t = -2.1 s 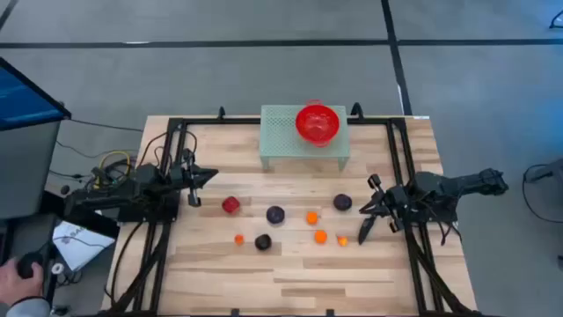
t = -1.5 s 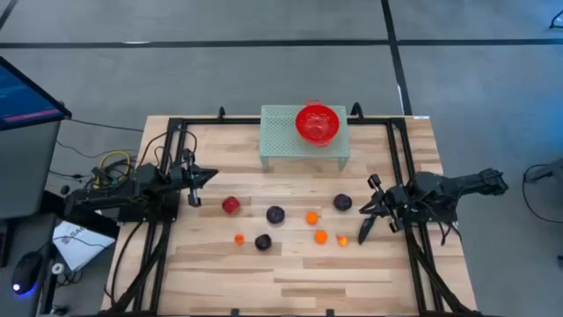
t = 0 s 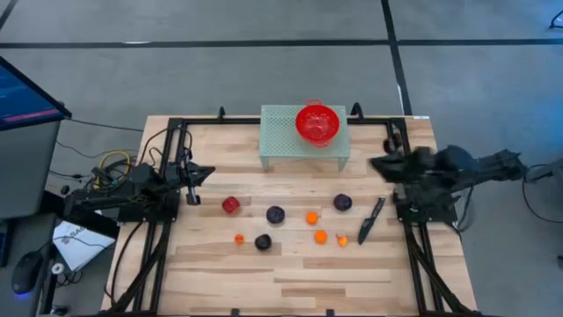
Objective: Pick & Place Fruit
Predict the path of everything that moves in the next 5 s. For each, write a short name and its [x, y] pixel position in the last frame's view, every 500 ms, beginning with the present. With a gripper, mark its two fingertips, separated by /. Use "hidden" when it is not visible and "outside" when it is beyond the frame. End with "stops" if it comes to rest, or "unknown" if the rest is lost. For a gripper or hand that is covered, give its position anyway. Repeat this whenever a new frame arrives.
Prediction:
dark purple plum: [342, 203] [342, 203] [342, 203] [342, 203] [342, 203] [336, 200] [321, 152] [309, 116] [308, 124] stops
robot's left gripper: [215, 168]/[216, 168] [215, 168]/[215, 168] [220, 170]/[220, 170] [222, 171]/[222, 171] [221, 169]/[221, 169] [221, 169]/[221, 169] [221, 169]/[221, 169] [224, 170]/[224, 170] stops
robot's right gripper: [362, 161]/[362, 161] [335, 190]/[336, 187] [362, 226]/[368, 208] [341, 213]/[350, 193] [335, 210]/[343, 193] [327, 208]/[334, 194] [292, 180]/[292, 163] [304, 123]/[316, 115] [299, 132]/[310, 124] [298, 127]/[310, 119] [301, 121]/[314, 112]

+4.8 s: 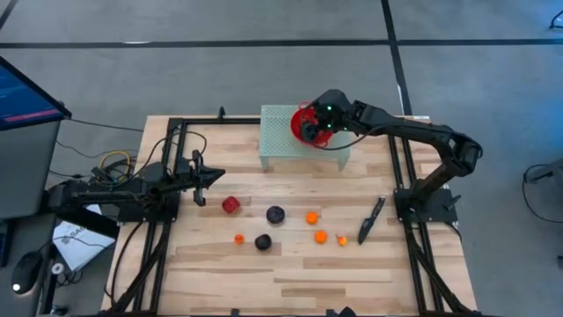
robot's left gripper: [226, 171]/[226, 172] [224, 171]/[224, 172] [237, 180]/[237, 180] [242, 202]/[242, 203] [226, 209]/[219, 223] [238, 199]/[227, 213] [236, 201]/[226, 214] [235, 198]/[225, 211] [231, 196]/[220, 208] [229, 198]/[217, 209] [234, 202]/[223, 216]
robot's right gripper: [299, 125]/[312, 116] [302, 122]/[315, 110] [299, 213]/[304, 193] [305, 235]/[313, 217] [299, 228]/[309, 212] [298, 227]/[308, 211] [297, 228]/[306, 211] [296, 228]/[306, 211] [295, 229]/[304, 212] [293, 231]/[302, 213] [292, 231]/[300, 214]

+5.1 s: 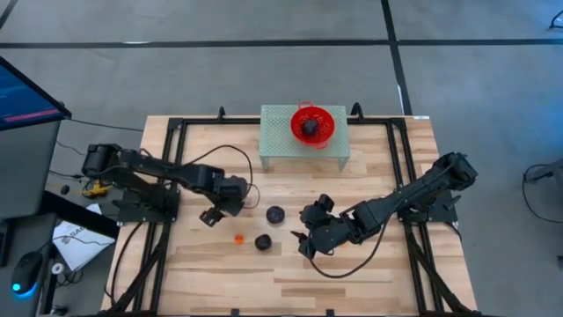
red and yellow nectarine: hidden hidden hidden hidden hidden [263, 189] [282, 184] [278, 196] [276, 200] [276, 201] [290, 209]
robot's left gripper: [236, 202]/[226, 216] [233, 192]/[220, 202] [234, 189]/[221, 198] [237, 191]/[225, 202] [239, 193]/[229, 206] [272, 172]/[269, 192] [288, 177]/[283, 196] [285, 190]/[277, 206] [283, 193]/[275, 209] stops
robot's right gripper: [291, 231]/[300, 214] [290, 228]/[299, 211] [289, 231]/[297, 214] [289, 232]/[297, 214] [289, 229]/[298, 211] [306, 222]/[315, 201] [297, 212]/[305, 189] [290, 214]/[279, 188] [282, 211]/[267, 193] stops

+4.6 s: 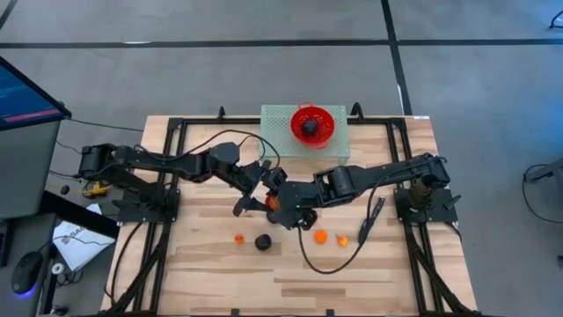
red and yellow nectarine: [276, 202] [294, 210] [311, 219] [311, 179] [317, 123] [320, 122] [319, 126] [319, 129] stops
robot's left gripper: [284, 192]/[275, 209] [285, 188]/[274, 210] [275, 165]/[269, 187] [264, 153]/[265, 173] [264, 156]/[264, 175] [264, 156]/[265, 175] [264, 155]/[265, 174] [264, 155]/[265, 174] [262, 151]/[264, 170] [247, 172]/[246, 192] [252, 203]/[248, 221]
robot's right gripper: [279, 210]/[269, 195] [281, 213]/[271, 197] [314, 228]/[308, 210] [290, 180]/[292, 164] [317, 132]/[326, 123] [313, 136]/[321, 126] [311, 139]/[322, 126] [311, 131]/[324, 115] [315, 173]/[323, 152] [323, 217]/[335, 200] [312, 222]/[324, 207]

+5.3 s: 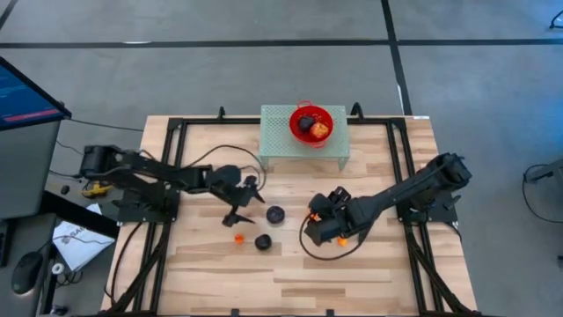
dark purple plum: [275, 215] [275, 215] [275, 220] [274, 222] [276, 214] [283, 177] [300, 130] [302, 124] [301, 127] stops
robot's left gripper: [265, 204]/[255, 223] [276, 205]/[264, 222] [281, 213]/[268, 228] [281, 217]/[268, 230] [282, 210]/[270, 223] [285, 169]/[278, 189] [302, 114]/[306, 132] [300, 113]/[305, 130] [299, 110]/[304, 132] [270, 102]/[275, 125] [229, 140]/[235, 155]
robot's right gripper: [309, 215]/[321, 200] [302, 211]/[315, 197] [300, 212]/[313, 198] [300, 213]/[312, 201] [301, 216]/[314, 203] [328, 214]/[344, 203] [321, 203]/[337, 193] [320, 202]/[336, 191] [320, 202]/[335, 191] [317, 203]/[332, 192] [285, 236]/[288, 218]

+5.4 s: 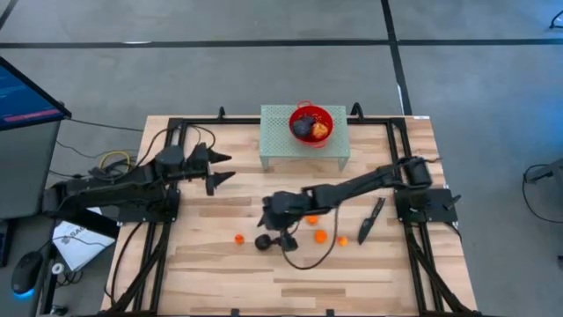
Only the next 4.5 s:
small black plum: [263, 242] [263, 242] [263, 242] [269, 237] [275, 231] [298, 231] [344, 228] [377, 178] [384, 109] [332, 106]
robot's left gripper: [232, 158]/[235, 172] [230, 156]/[235, 169] [229, 154]/[235, 166] [229, 153]/[235, 166] [230, 152]/[235, 165] [230, 152]/[235, 165] stops
robot's right gripper: [266, 246]/[258, 228] [270, 247]/[254, 231] [271, 248]/[256, 236] [269, 248]/[256, 238] [268, 241]/[259, 234] [304, 238]/[297, 230] [348, 240]/[344, 230] [372, 175]/[382, 167] [376, 114]/[389, 110] [330, 112]/[338, 104]

